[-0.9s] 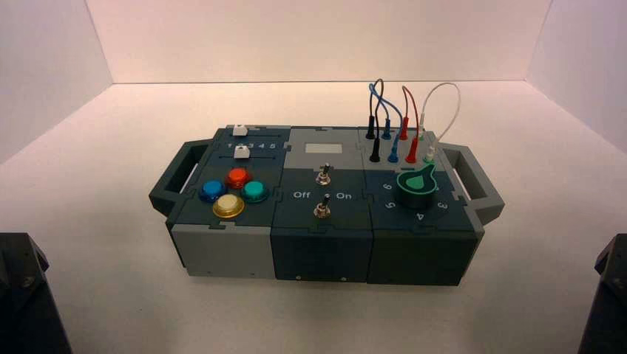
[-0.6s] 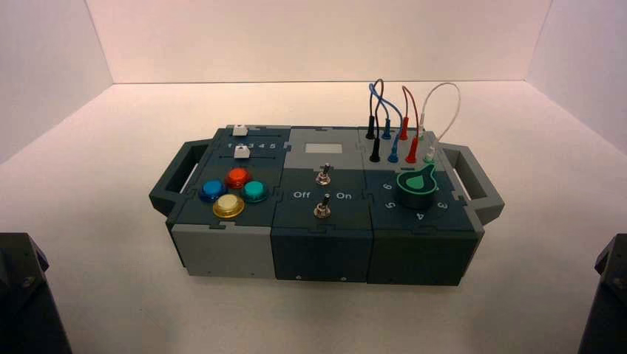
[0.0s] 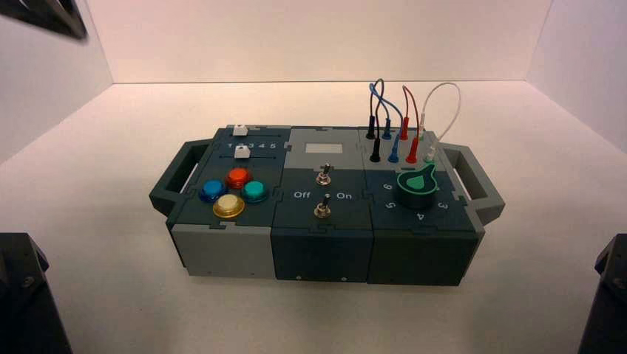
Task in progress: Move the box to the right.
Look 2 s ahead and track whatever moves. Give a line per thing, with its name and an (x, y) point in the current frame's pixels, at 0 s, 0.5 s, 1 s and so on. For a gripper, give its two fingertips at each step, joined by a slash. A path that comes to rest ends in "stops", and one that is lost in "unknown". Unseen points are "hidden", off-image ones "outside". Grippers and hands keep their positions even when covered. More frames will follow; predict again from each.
grey control box with buttons and wires: (324, 202) (324, 202) (324, 202) (357, 205) (405, 209)
robot's left gripper: (64, 30)/(64, 30) (128, 122)/(128, 122) (161, 169)/(161, 169) (180, 172)/(180, 172) (242, 171)/(242, 171)
robot's right gripper: outside outside (582, 33)/(582, 33) (597, 42)/(597, 42) (604, 46)/(604, 46)

